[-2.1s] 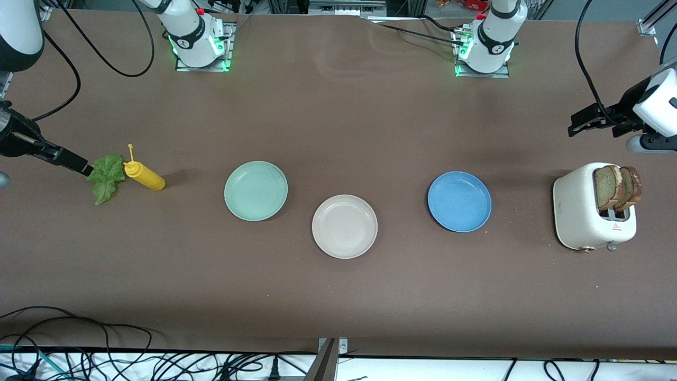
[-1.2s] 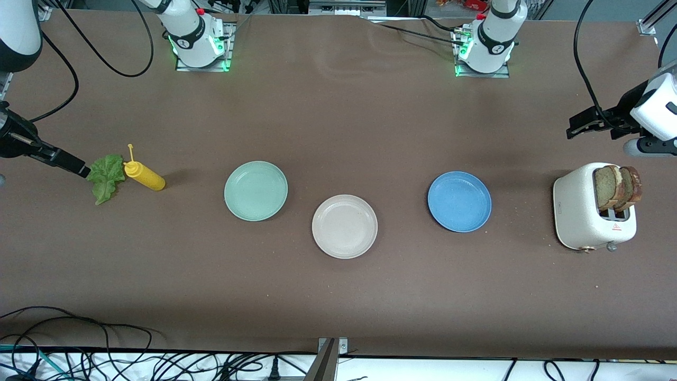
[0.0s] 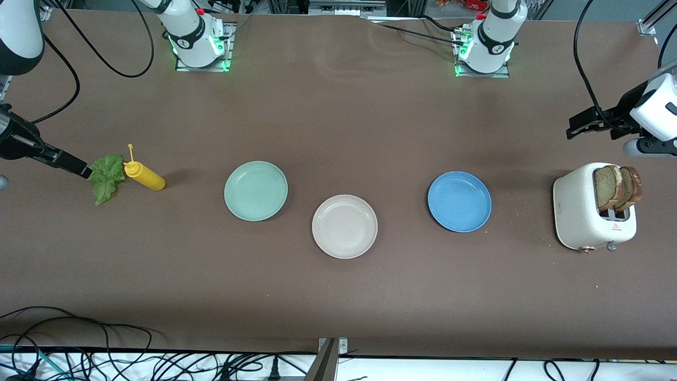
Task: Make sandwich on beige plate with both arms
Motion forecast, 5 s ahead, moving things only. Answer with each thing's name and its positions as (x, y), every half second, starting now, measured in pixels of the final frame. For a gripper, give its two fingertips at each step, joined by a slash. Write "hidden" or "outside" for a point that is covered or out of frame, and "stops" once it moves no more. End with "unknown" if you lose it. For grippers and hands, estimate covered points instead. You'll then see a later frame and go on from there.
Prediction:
robot's left gripper: (569, 134)/(610, 135) (569, 134)/(610, 135) (569, 135)/(610, 135) (569, 135)/(610, 135) (569, 135)/(609, 136) (569, 135)/(609, 136) (569, 135)/(609, 136) (568, 135)/(609, 136) (569, 138)/(610, 139) (602, 164)/(642, 165) (602, 177)/(639, 179)

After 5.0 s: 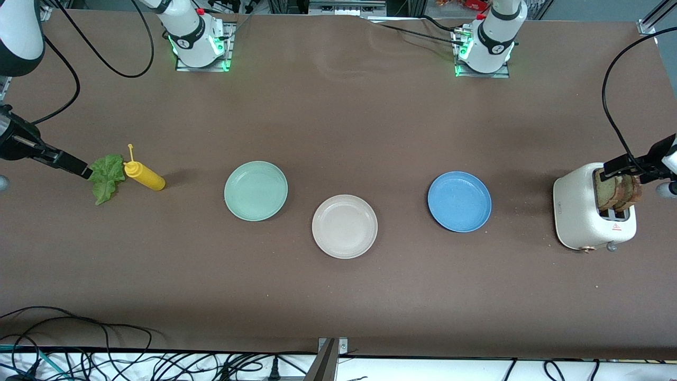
bread slice: (605, 188) (605, 188) (605, 188) (605, 188) (605, 188) (609, 188) (616, 186) (583, 180) (500, 179) (405, 179) (363, 191)
robot's left gripper: (603, 178)/(640, 180) (601, 184)/(637, 185) (600, 186)/(635, 187) (597, 186)/(631, 187) (594, 188)/(615, 188) (607, 187)/(612, 188) (630, 181)/(634, 182) (605, 176)/(609, 178) (497, 175)/(500, 176) (409, 180)/(412, 181) (371, 194)/(373, 194)

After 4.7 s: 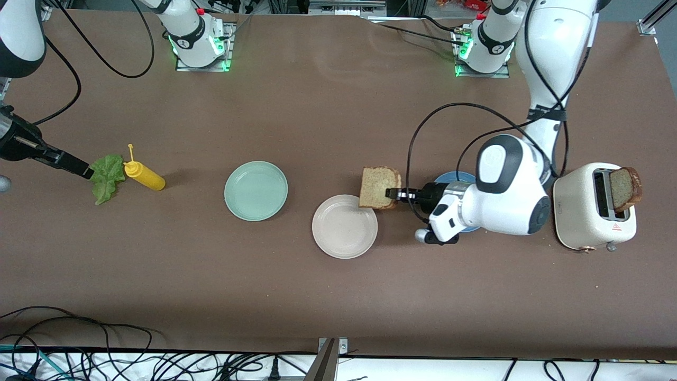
bread slice: (380, 187) (348, 195) (341, 206) (336, 216) (337, 219) (343, 220) (347, 224) stops
robot's left gripper: (387, 191)/(389, 192) (356, 198)/(358, 198) (341, 209)/(343, 209) (345, 219)/(347, 219) (341, 221)/(348, 220) (345, 228)/(364, 224) (367, 220)/(389, 218) (407, 208)/(434, 206) (454, 199)/(485, 199) (488, 197)/(522, 199) (516, 191)/(551, 191)
robot's right gripper: (55, 162)/(89, 174) (55, 162)/(89, 174) (55, 162)/(89, 174) (55, 162)/(89, 175) (55, 162)/(89, 175) (39, 156)/(73, 168) (48, 152)/(80, 160) (56, 155)/(86, 162) (65, 163)/(94, 168) (76, 173)/(104, 177) (93, 184)/(118, 187)

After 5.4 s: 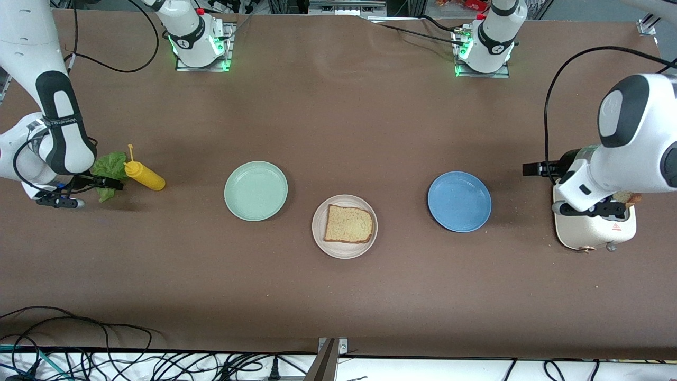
green lettuce leaf: (108, 174) (108, 171) (97, 160) (80, 145) (129, 155) (212, 179) (298, 215) (336, 232) (343, 233) stops
robot's left gripper: (526, 170)/(562, 169) (532, 154)/(569, 152) (555, 128)/(595, 125) (578, 118)/(621, 114) (577, 140)/(619, 136) (580, 151)/(621, 147) (575, 151)/(616, 147) stops
robot's right gripper: (97, 184)/(120, 186) (108, 182)/(116, 183) (100, 171)/(102, 171) (78, 155)/(80, 155) (119, 165)/(120, 166) (199, 193)/(200, 195) (291, 230)/(292, 232) (325, 245)/(325, 247) (330, 239)/(330, 246) (332, 226)/(331, 252) (290, 210)/(294, 242)

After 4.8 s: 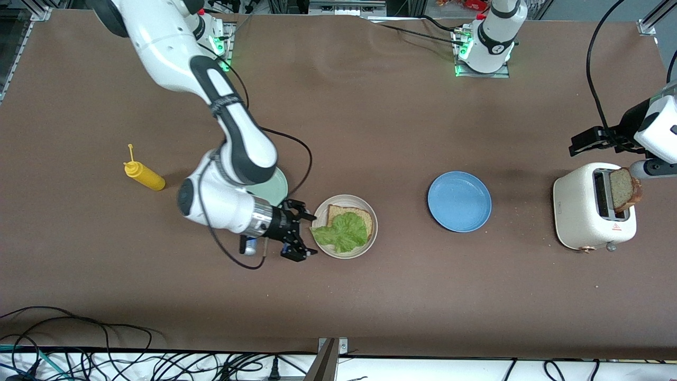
robot's right gripper: (313, 219)/(314, 250) (218, 183)/(233, 212) (86, 151)/(119, 163) (53, 165)/(85, 162) (53, 179)/(74, 158) (82, 173)/(94, 145) (105, 173)/(114, 145) (126, 184)/(134, 157) (127, 195)/(136, 167) (134, 196)/(142, 169) (136, 191)/(143, 165)

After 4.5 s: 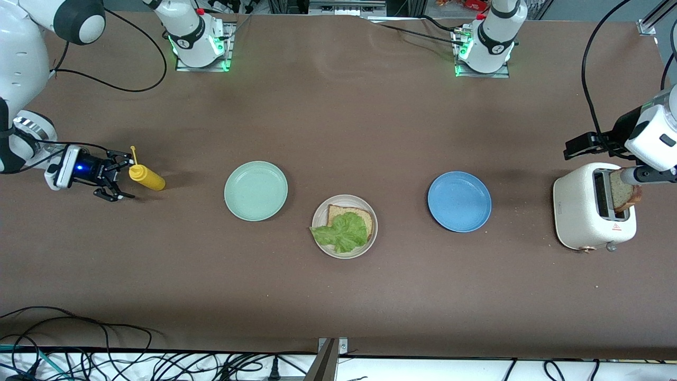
yellow mustard bottle: (147, 177) (146, 176) (146, 176) (145, 176) (142, 183) (129, 208) (147, 239) (199, 242) (241, 227) (275, 210) (290, 208)
robot's right gripper: (134, 195)/(142, 169) (136, 190)/(143, 164) (141, 186)/(148, 160) (146, 189)/(153, 163) (152, 190)/(157, 177) (136, 215)/(140, 208) (149, 238)/(151, 235) (182, 238)/(184, 235) (241, 218)/(243, 215) (263, 211)/(264, 208) (280, 209)/(281, 206)

